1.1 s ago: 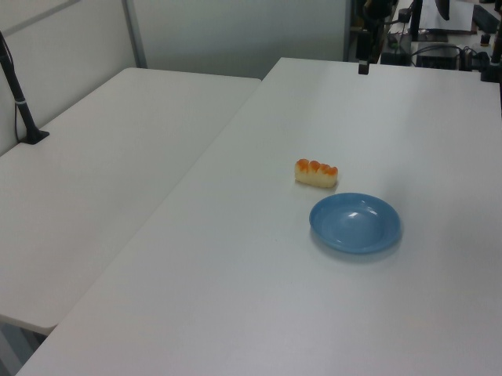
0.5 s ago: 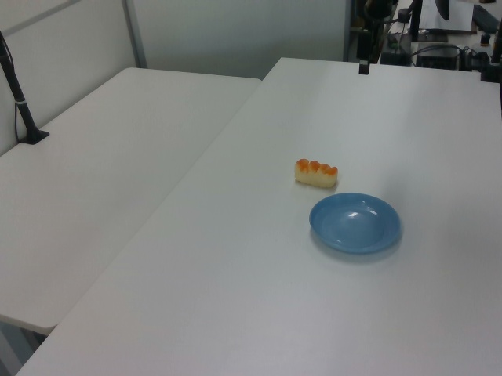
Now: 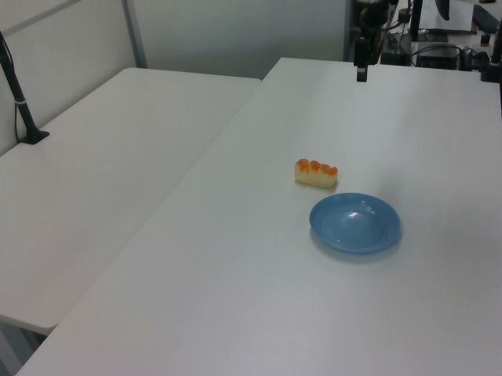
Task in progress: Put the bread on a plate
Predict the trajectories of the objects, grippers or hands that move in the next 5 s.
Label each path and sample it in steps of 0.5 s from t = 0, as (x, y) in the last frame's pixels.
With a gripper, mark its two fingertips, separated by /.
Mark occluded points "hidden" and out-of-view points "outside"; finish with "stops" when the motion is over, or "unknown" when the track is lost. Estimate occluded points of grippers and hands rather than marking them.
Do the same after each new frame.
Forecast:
bread roll with orange top: (316, 173) (316, 173) (316, 173) (316, 174) (314, 172) (311, 168) (318, 149) (337, 184) (343, 209) (345, 219) (345, 219)
gripper: (370, 66)/(362, 82) (345, 106)/(336, 122) (324, 150)/(314, 167) (322, 166)/(315, 183) (321, 173)/(318, 184) (319, 173)/(317, 181) (320, 146)/(318, 154) (343, 182)/(343, 191) (348, 201)/(348, 219) (353, 173)/(349, 198) (353, 99)/(342, 117)

